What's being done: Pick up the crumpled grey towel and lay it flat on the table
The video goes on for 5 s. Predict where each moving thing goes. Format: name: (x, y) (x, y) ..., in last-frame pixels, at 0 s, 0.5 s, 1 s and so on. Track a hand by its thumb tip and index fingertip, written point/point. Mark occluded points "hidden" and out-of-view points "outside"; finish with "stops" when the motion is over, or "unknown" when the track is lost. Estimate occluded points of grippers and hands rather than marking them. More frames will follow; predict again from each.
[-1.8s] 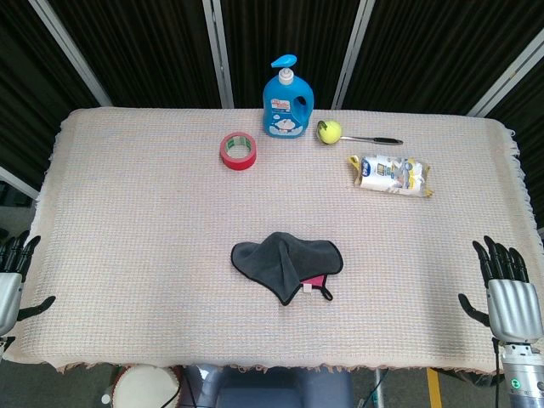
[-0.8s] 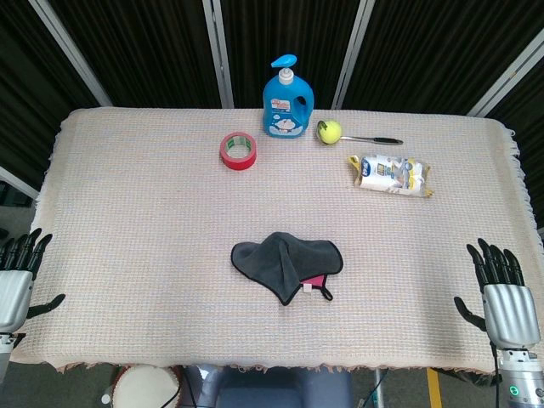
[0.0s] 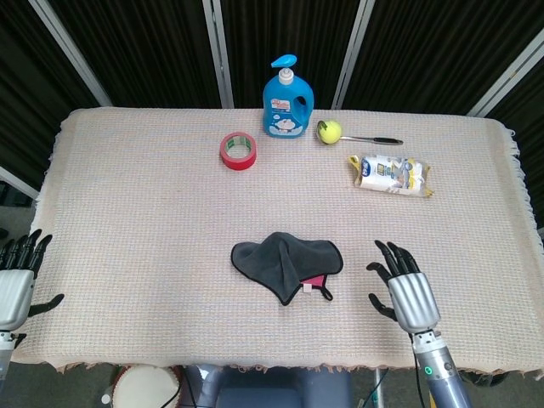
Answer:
grey towel with pink underside: (286, 264) (286, 264) (286, 264) (286, 264) (286, 264) (286, 264) (286, 264) (289, 262) (292, 259) (294, 254) (292, 246)
left robot hand: (64, 295)/(52, 235) (66, 294)/(54, 235) (67, 293)/(54, 234) (68, 294)/(56, 235) (68, 295)/(56, 235) (69, 294)/(57, 235) (70, 294)/(58, 235) (72, 295)/(60, 236) (78, 294)/(67, 235) (110, 285)/(103, 227) (154, 273)/(151, 217)
right robot hand: (370, 295)/(367, 268) (326, 300)/(326, 275) (306, 300)/(310, 274) (292, 297)/(295, 269) (297, 294)/(297, 265) (300, 292)/(298, 263) (297, 291)/(298, 262) (303, 263)/(303, 241) (312, 231)/(309, 216) (310, 211)/(309, 196) (300, 192)/(300, 178)

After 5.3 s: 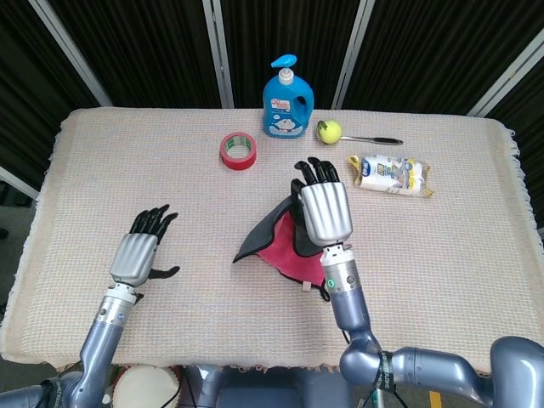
grey towel with pink underside: (290, 240) (286, 230) (286, 228) (287, 226) (288, 225) (286, 224) (283, 223) (276, 220) (270, 208) (271, 195) (273, 190)
left robot hand: (178, 268)/(177, 214) (201, 268)/(201, 229) (213, 259)/(213, 231) (234, 258)/(232, 218) (241, 249)/(241, 216) (236, 243)/(240, 221) (232, 242)/(233, 228) (225, 235)/(228, 221) (217, 213)/(219, 196) (209, 194)/(212, 178) (207, 186)/(210, 171)
right robot hand: (294, 180)/(295, 167) (288, 175)/(290, 161) (291, 173)/(292, 160) (296, 173)/(298, 160) (297, 173)/(298, 159) (298, 174)/(298, 161) (299, 174)/(300, 161) (308, 173)/(309, 161) (322, 170)/(323, 157) (338, 163)/(338, 149) (347, 166)/(347, 149)

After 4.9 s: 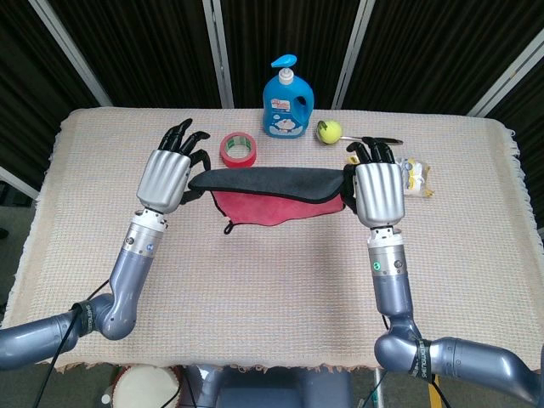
grey towel with pink underside: (272, 192) (277, 184) (286, 178) (289, 180) (287, 205) (282, 229) (280, 244) (283, 253) (286, 262) (287, 269) (287, 273)
left robot hand: (205, 187)/(208, 172) (213, 182)/(217, 167) (229, 178)/(232, 161) (234, 183)/(237, 165) (230, 211)/(234, 196) (227, 240)/(232, 225) (227, 262)/(232, 247) (226, 282)/(231, 268) (227, 298)/(232, 285) (227, 309)/(233, 295) (229, 316)/(235, 303)
right robot hand: (347, 167)/(347, 150) (348, 163)/(349, 148) (348, 155)/(349, 139) (350, 158)/(351, 143) (347, 187)/(347, 173) (342, 213)/(342, 199) (346, 235)/(345, 222) (353, 249)/(352, 236) (357, 260)/(356, 246) (354, 270)/(353, 256) (351, 277)/(349, 264)

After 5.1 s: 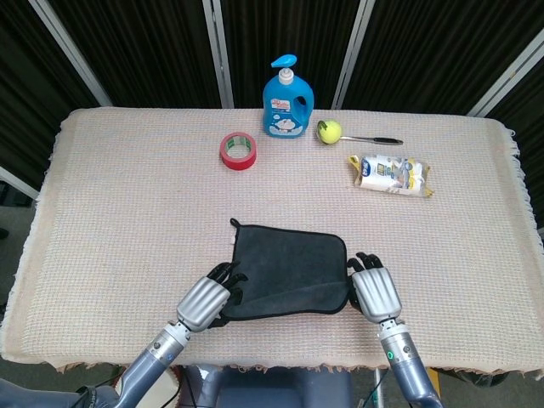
grey towel with pink underside: (286, 274) (287, 277) (287, 280) (287, 283) stops
left robot hand: (230, 318)/(235, 304) (231, 321)/(239, 308) (231, 325)/(242, 306) (231, 335)/(249, 302) (228, 340)/(255, 290) (225, 337)/(250, 284) (220, 324)/(246, 287) (218, 322)/(245, 284) (185, 315)/(202, 259) (144, 304)/(148, 241) (133, 302)/(132, 238)
right robot hand: (350, 278)/(348, 265) (349, 289)/(346, 270) (346, 297)/(341, 270) (348, 308)/(339, 266) (352, 312)/(342, 261) (360, 309)/(346, 265) (362, 304)/(348, 259) (363, 301)/(350, 256) (354, 309)/(339, 266) (343, 326)/(321, 288) (338, 342)/(311, 309)

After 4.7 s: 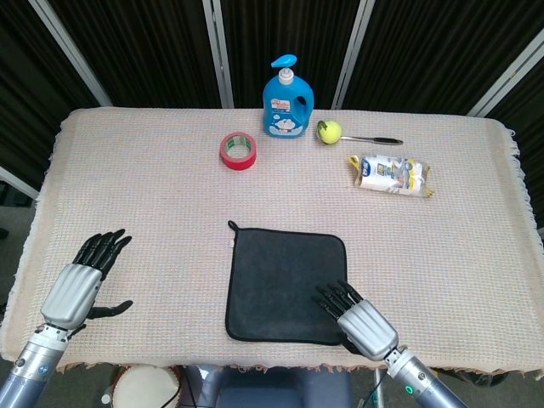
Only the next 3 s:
left robot hand: (132, 302)/(131, 237) (134, 303)/(133, 238) (134, 303)/(133, 239) (134, 303)/(133, 239) (131, 304)/(129, 239) (116, 306)/(112, 243) (94, 317)/(85, 255)
right robot hand: (339, 334)/(314, 298) (337, 347)/(309, 315) (331, 347)/(310, 324) (329, 348)/(311, 330) (339, 340)/(319, 316) (372, 314)/(357, 274) (415, 315)/(415, 271)

